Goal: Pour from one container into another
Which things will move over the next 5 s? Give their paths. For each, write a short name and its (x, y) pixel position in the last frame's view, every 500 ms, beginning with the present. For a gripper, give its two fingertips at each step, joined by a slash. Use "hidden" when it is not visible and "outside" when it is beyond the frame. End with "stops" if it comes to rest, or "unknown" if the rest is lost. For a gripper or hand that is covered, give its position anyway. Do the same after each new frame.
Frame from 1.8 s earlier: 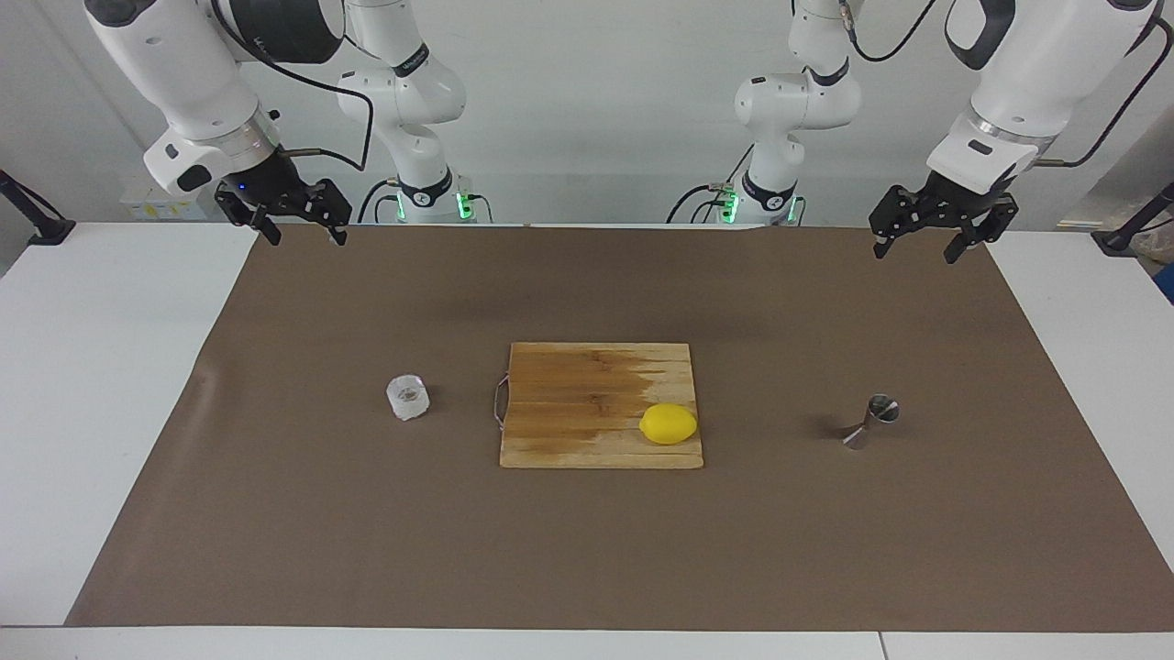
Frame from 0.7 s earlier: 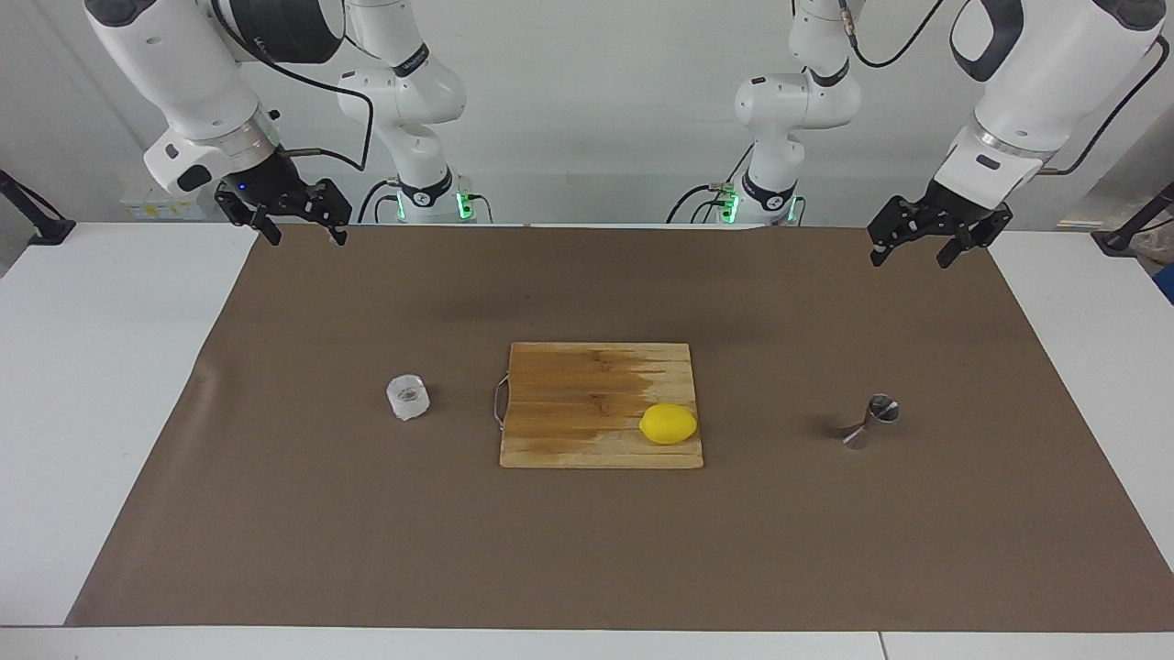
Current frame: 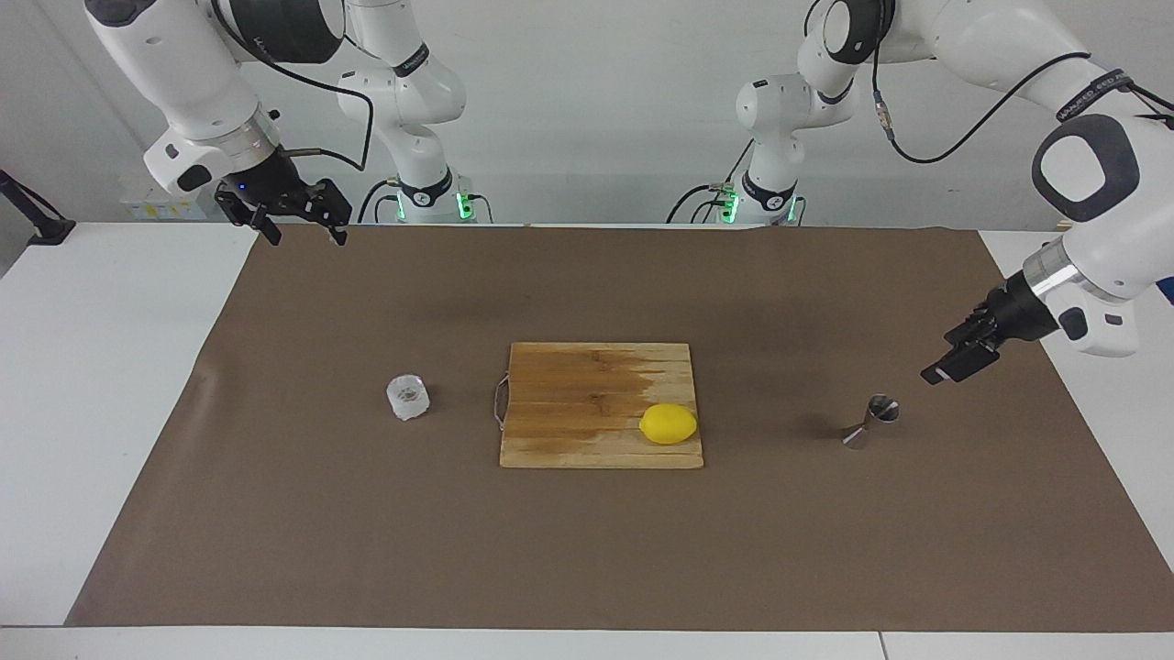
metal jigger: (871, 422) (871, 422) (871, 422) (871, 422) (871, 422) (871, 421) (869, 416) (850, 405) (749, 399) (660, 388) (634, 388)
robot's left gripper: (931, 377)/(952, 342) (967, 432)/(953, 380) (950, 470)/(923, 418) (905, 462)/(881, 413) (886, 454)/(861, 405) (878, 449)/(853, 406) (868, 432)/(860, 420) (848, 420)/(840, 409) (743, 419)/(736, 407) (643, 400)/(636, 389) (635, 405)/(626, 395)

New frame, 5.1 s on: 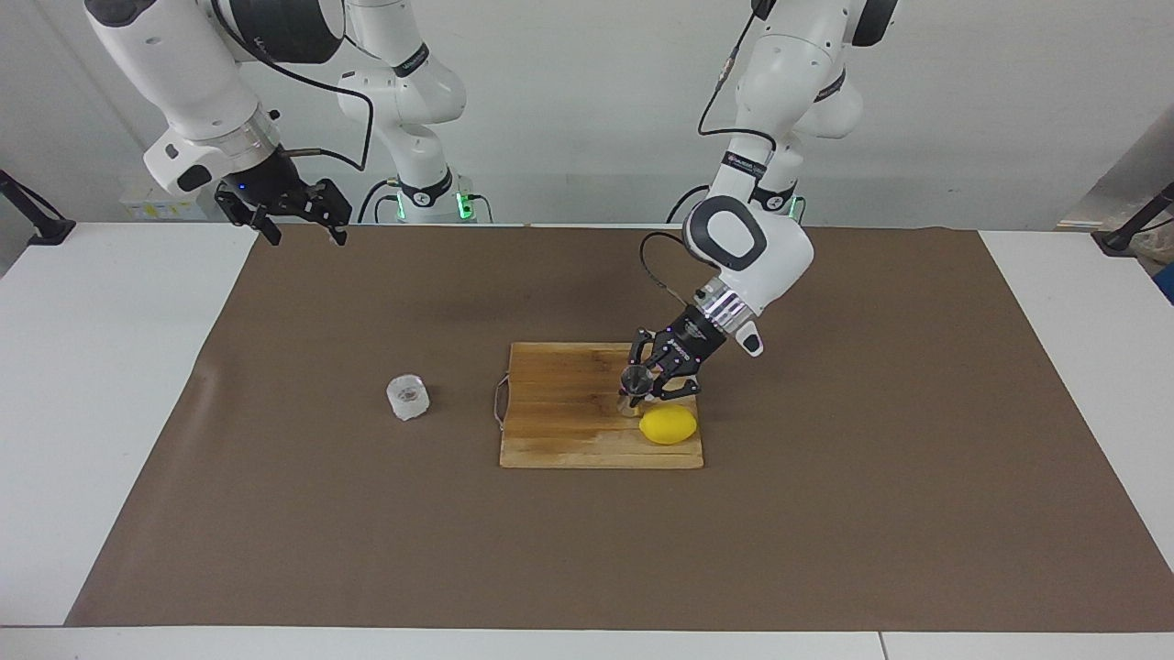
metal jigger: (633, 391) (618, 389) (605, 386) stops
robot's left gripper: (632, 408)/(623, 398) (621, 408)/(612, 399) (602, 402)/(594, 392) (604, 404)/(590, 387) (618, 406)/(595, 372) (616, 402)/(601, 372) (619, 381)/(611, 356) (658, 366)/(670, 348) (729, 354)/(767, 345) (814, 325)/(870, 321) (892, 272)/(955, 274)
robot's right gripper: (279, 240)/(341, 240) (280, 240)/(341, 240) (282, 236)/(343, 236) (301, 243)/(361, 233) (292, 278)/(342, 242) (291, 324)/(326, 279) (334, 376)/(355, 328) (348, 398)/(367, 351) (382, 418)/(395, 373) (404, 419)/(414, 374) (415, 417)/(420, 393)

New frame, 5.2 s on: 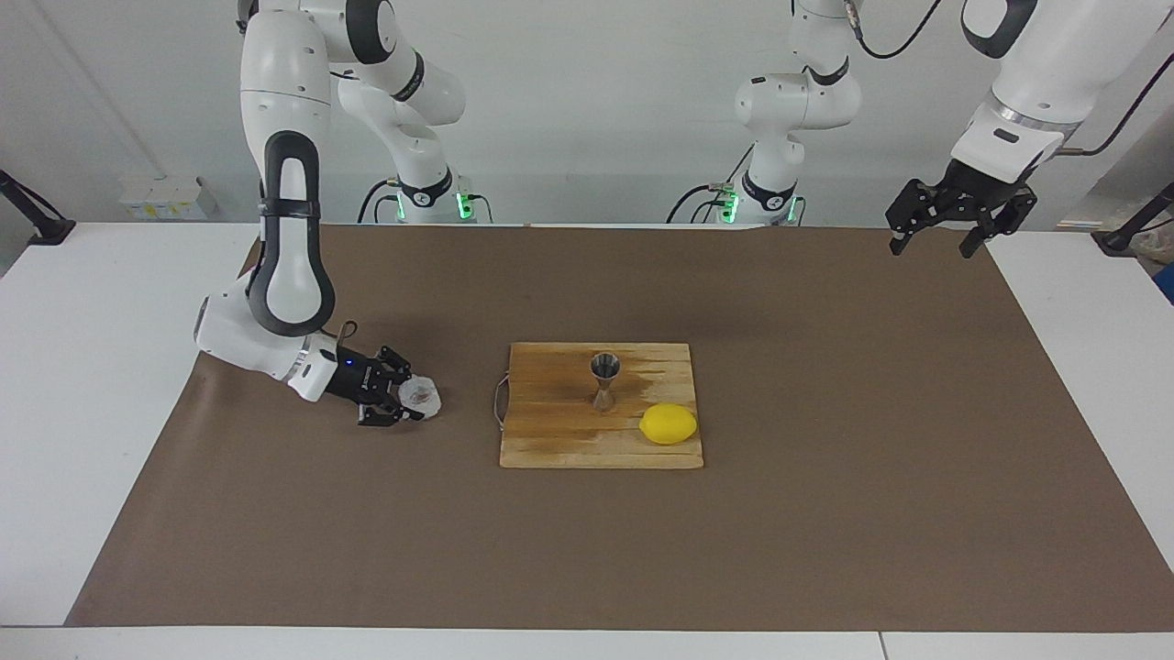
small white cup: (418, 396) (454, 389) (522, 360) (559, 345) (566, 345) (570, 344) (571, 347) (571, 358) stops
robot's right gripper: (423, 416)/(428, 393) (458, 409)/(463, 383) (521, 379)/(529, 352) (550, 367)/(559, 341) (557, 362)/(567, 338) (560, 361)/(566, 339) (561, 363)/(566, 341) (568, 373)/(569, 353) stops

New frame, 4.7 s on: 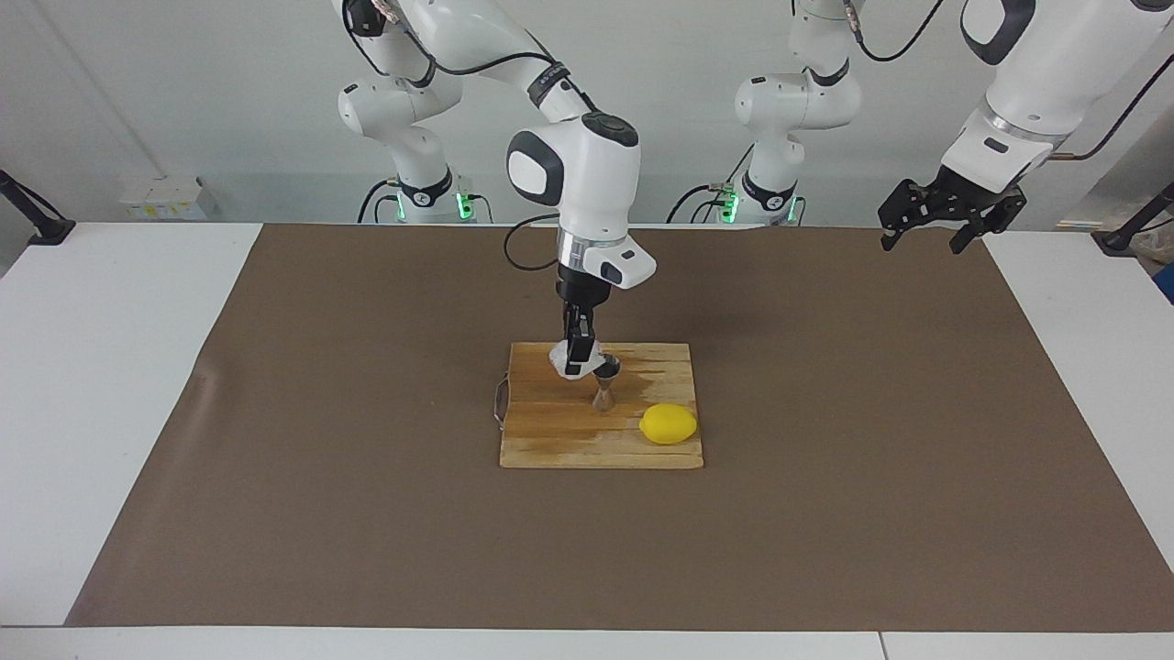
small white cup: (578, 358) (578, 359) (575, 357) (552, 359) (475, 372) (430, 377) (405, 379) stops
robot's right gripper: (572, 373)/(570, 353) (574, 373)/(571, 354) (576, 374)/(575, 354) (556, 375)/(559, 351) (475, 396)/(484, 370) (394, 391)/(404, 367) (398, 396)/(406, 374) (393, 405)/(406, 368) (381, 363)/(404, 316) (368, 354)/(405, 317) (336, 326)/(389, 312)

